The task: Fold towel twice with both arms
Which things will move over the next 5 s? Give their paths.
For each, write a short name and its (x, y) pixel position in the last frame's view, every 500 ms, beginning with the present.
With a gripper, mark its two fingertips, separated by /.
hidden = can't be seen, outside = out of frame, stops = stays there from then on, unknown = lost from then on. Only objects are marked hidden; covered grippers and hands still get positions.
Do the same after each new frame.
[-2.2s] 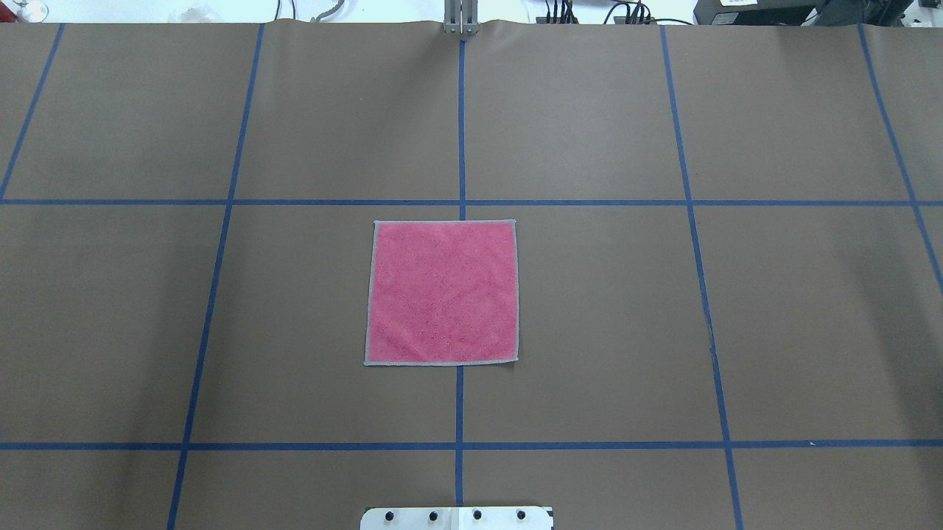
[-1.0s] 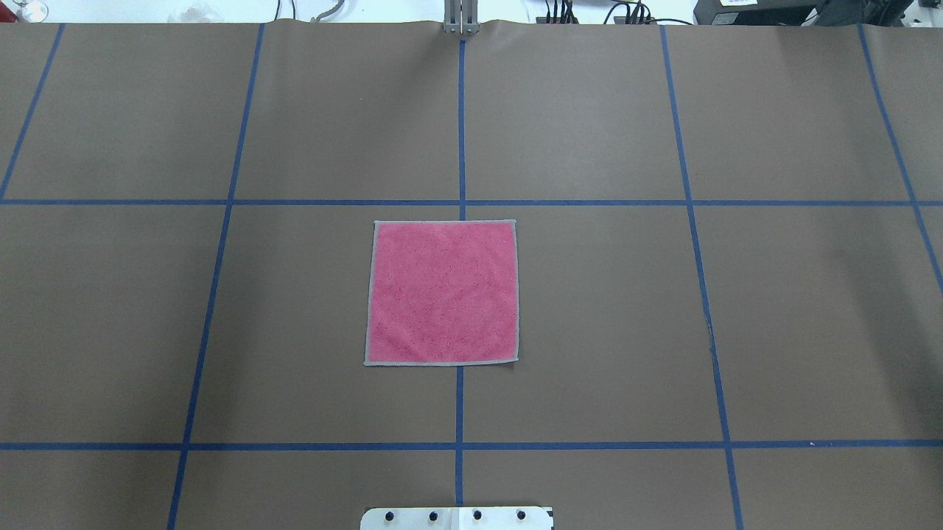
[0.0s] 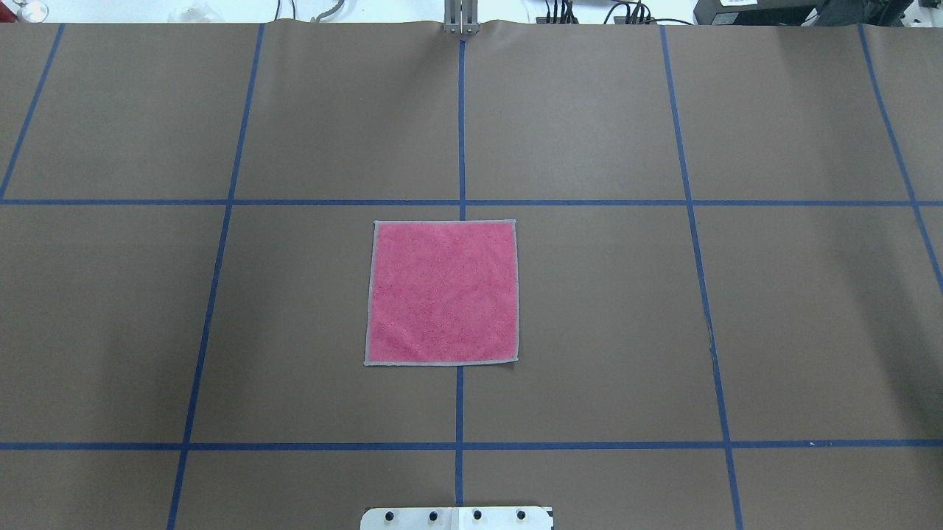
robot's left gripper: outside outside (14, 170)/(64, 173) (112, 208)/(158, 196) (222, 251)/(267, 228) (291, 294)/(332, 263) (328, 317)/(363, 280) (335, 325)/(368, 286) stops
robot's right gripper: outside outside (805, 170)/(856, 181) (690, 215)/(737, 240) (613, 250)/(654, 284) (550, 274)/(586, 316) (517, 296)/(549, 341) (508, 312)/(539, 352) (507, 327)/(533, 359) (505, 336)/(525, 362) (505, 346)/(514, 357)

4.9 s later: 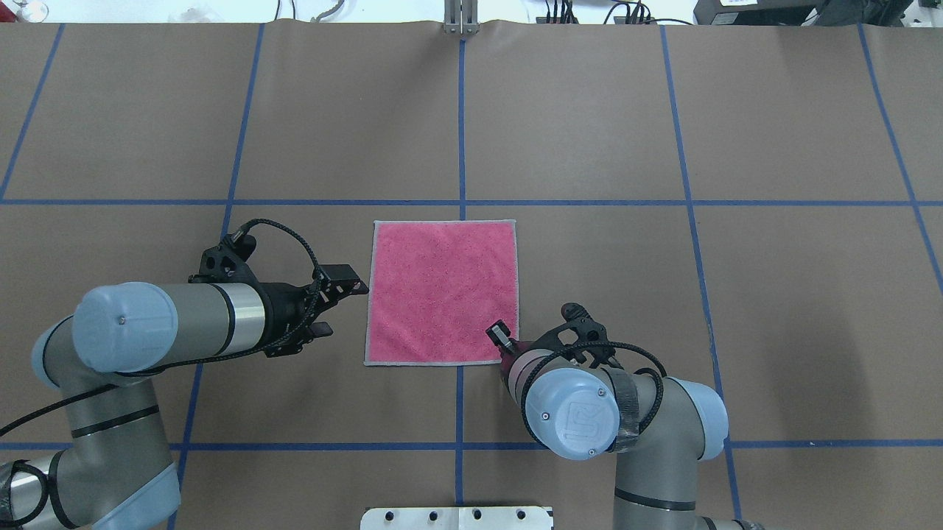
robot's left gripper: (332, 326)/(365, 289) (332, 325)/(362, 291) (356, 336)/(371, 319) (361, 346)/(382, 324) (367, 346)/(388, 325) (369, 352)/(391, 330) (372, 359)/(395, 337) (375, 360)/(398, 338) stops
robot's right gripper: (505, 344)/(515, 358) (509, 348)/(509, 348) (510, 340)/(510, 340) (509, 327)/(510, 327) (512, 317)/(512, 317) stops

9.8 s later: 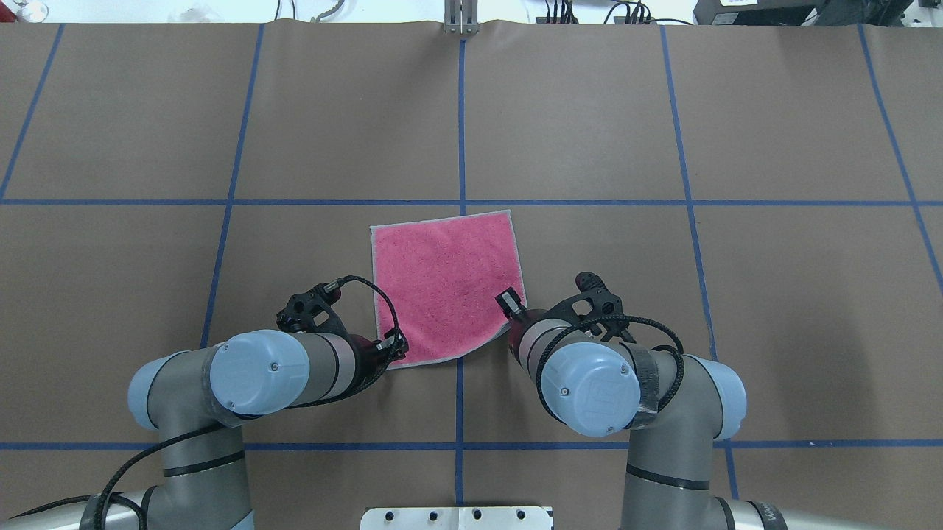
pink and grey towel: (446, 287) (446, 287) (446, 287) (446, 287) (446, 287) (447, 291) (449, 292) (448, 281) (449, 272) stops
robot's left gripper: (382, 366)/(401, 353) (380, 367)/(402, 353) (380, 367)/(401, 354) (389, 363)/(397, 357) (394, 358)/(395, 357) (400, 352)/(401, 351) (401, 336)/(402, 335) (395, 310)/(396, 309) (399, 289)/(400, 288) (392, 275)/(393, 275) (391, 270)/(392, 270)
robot's right gripper: (515, 317)/(515, 317) (516, 317)/(516, 317) (516, 317)/(516, 317) (516, 317)/(516, 317) (516, 317)/(516, 317) (511, 325)/(511, 325) (510, 335)/(510, 335) (522, 307)/(522, 307) (519, 278)/(519, 278) (523, 264)/(524, 264) (522, 255)/(522, 255)

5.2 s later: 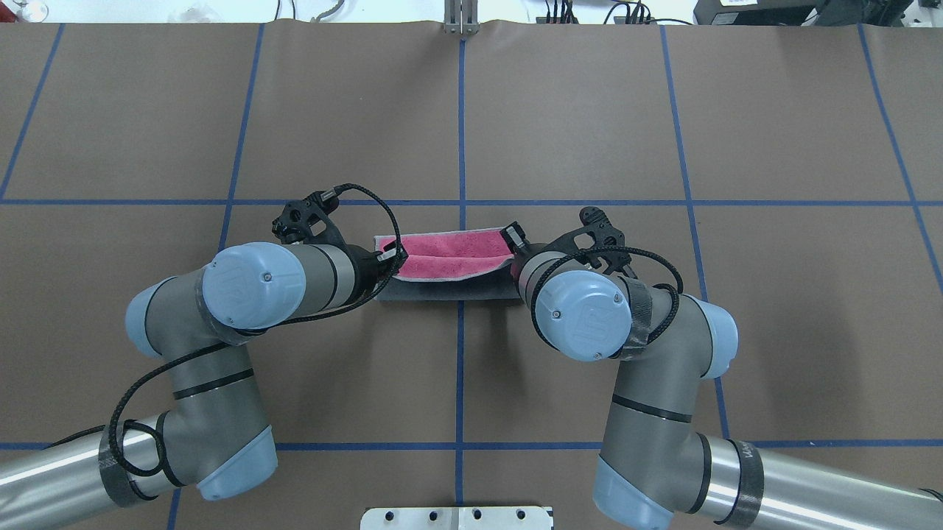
robot's left gripper: (392, 269)/(393, 269) (390, 264)/(391, 264) (393, 263)/(394, 262) (394, 262)/(395, 261) (392, 257)/(393, 256) (372, 239)/(391, 227) (362, 232)/(391, 214) (339, 255)/(385, 228) (339, 288)/(380, 256) (354, 298)/(386, 266) (367, 294)/(395, 265)
robot's right gripper: (521, 254)/(521, 254) (522, 249)/(522, 249) (523, 247)/(524, 247) (513, 243)/(513, 243) (514, 240)/(515, 240) (511, 221)/(525, 239) (499, 206)/(539, 245) (532, 192)/(581, 219) (607, 169)/(662, 181) (671, 156)/(727, 156) (679, 155)/(735, 155)

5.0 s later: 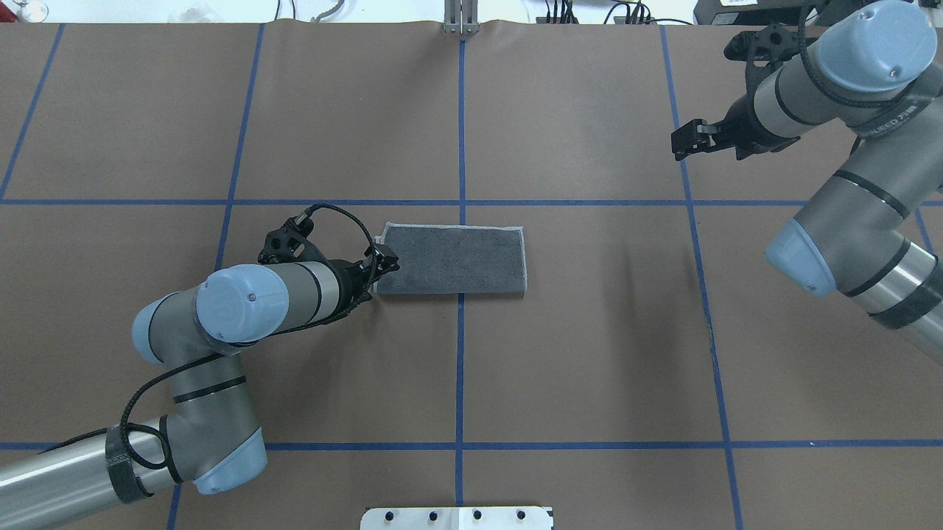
pink and grey towel: (449, 259) (449, 259) (450, 259) (450, 260) (440, 266) (434, 273) (450, 274) (478, 268) (489, 262) (493, 255) (491, 247)
robot's left gripper: (368, 294)/(395, 265) (374, 293)/(396, 269) (373, 292)/(392, 272) (382, 283)/(383, 282) (364, 285)/(364, 285) (369, 287)/(369, 286) (425, 274)/(425, 274) (481, 259)/(482, 259) (500, 253)/(501, 253) (498, 232)/(499, 232) (510, 216)/(511, 216)

